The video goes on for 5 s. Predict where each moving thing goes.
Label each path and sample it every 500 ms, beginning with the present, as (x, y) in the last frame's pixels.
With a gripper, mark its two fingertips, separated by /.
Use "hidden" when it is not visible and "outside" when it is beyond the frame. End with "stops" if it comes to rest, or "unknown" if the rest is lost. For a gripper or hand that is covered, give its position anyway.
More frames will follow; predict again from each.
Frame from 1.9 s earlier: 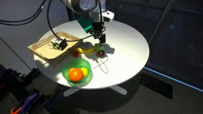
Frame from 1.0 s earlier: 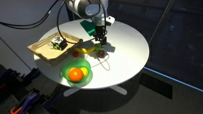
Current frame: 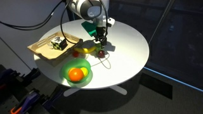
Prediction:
light green cube: (100, 48) (100, 48) (100, 48) (101, 46) (101, 43) (99, 39) (92, 39) (88, 38) (83, 38) (77, 37) (70, 38)
gripper: (102, 48)/(97, 42) (102, 49)/(97, 43) (101, 48)/(98, 44) (102, 47)/(99, 43) (103, 42)/(100, 39) (101, 38)/(98, 35) (94, 38)/(91, 35) (89, 38)/(86, 34) (84, 37)/(81, 34) (78, 37)/(75, 34) (72, 37)/(68, 34)

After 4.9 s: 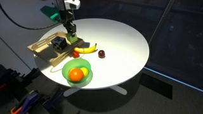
light green cube: (72, 38) (66, 38) (63, 37) (63, 37) (63, 37) (60, 37) (59, 36) (58, 35) (57, 36) stops
gripper: (73, 37)/(70, 34) (68, 37)/(64, 34) (65, 36)/(60, 34) (64, 36)/(60, 34) (64, 37)/(60, 34) (62, 36)/(57, 34) (60, 35)/(56, 33) (60, 34)/(55, 32) (59, 35)/(54, 33) (60, 36)/(53, 33) (60, 35)/(51, 32)

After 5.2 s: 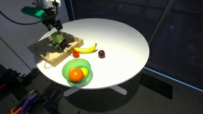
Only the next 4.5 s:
gripper: (60, 34)/(51, 31) (58, 32)/(49, 29) (54, 29)/(45, 26) (52, 26)/(43, 24) (46, 27)/(37, 24) (39, 23)/(30, 19) (31, 15)/(22, 12) (24, 11)/(15, 8) (20, 9)/(11, 6) (20, 9)/(11, 6)

